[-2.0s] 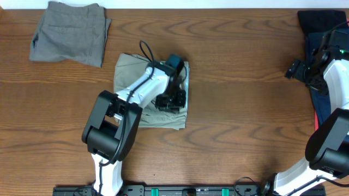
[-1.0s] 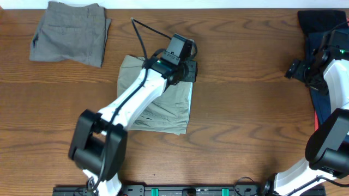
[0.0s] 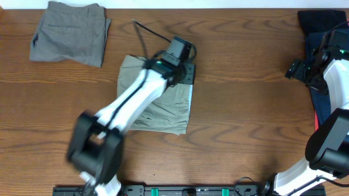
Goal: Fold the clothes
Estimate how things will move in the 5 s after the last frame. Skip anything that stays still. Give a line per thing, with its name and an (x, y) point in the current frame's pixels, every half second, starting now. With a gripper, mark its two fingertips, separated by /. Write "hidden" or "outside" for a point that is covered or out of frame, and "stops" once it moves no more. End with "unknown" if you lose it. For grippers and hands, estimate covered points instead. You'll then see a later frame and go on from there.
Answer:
folded khaki shorts: (155, 95) (155, 95) (155, 95) (155, 95) (135, 67) (113, 42) (98, 31) (89, 26) (83, 28) (77, 30) (75, 30)
left gripper: (187, 73)/(190, 81) (160, 70)/(167, 85) (134, 67)/(145, 88) (125, 70)/(133, 93) (112, 44)/(117, 56) (99, 25)/(102, 32) (90, 15)/(93, 21) (78, 10)/(81, 16) (69, 15)/(74, 23) (62, 12)/(77, 23) (55, 13)/(69, 26)

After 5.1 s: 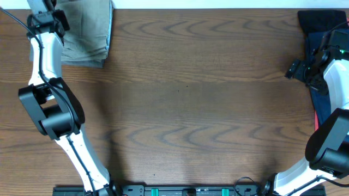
left gripper: (53, 14)/(67, 27) (52, 39)/(66, 52) (64, 43)/(85, 56) (75, 47)/(105, 59) (86, 77)/(124, 83) (90, 124)/(135, 123) (92, 127)/(135, 128) (98, 113)/(137, 114) (93, 105)/(127, 105) (91, 107)/(122, 106) (92, 109)/(123, 108)

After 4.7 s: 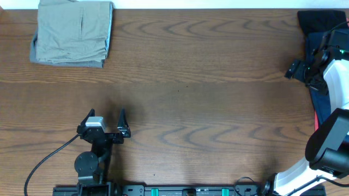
right gripper: (287, 76)/(311, 88) (287, 76)/(311, 88) (287, 76)/(311, 88) (288, 76)/(312, 88) (302, 70)/(328, 84) (324, 80)/(343, 90) (335, 99)/(344, 102) (302, 102)/(321, 103) (268, 105)/(299, 104) (256, 106)/(287, 107) (254, 108)/(285, 108)

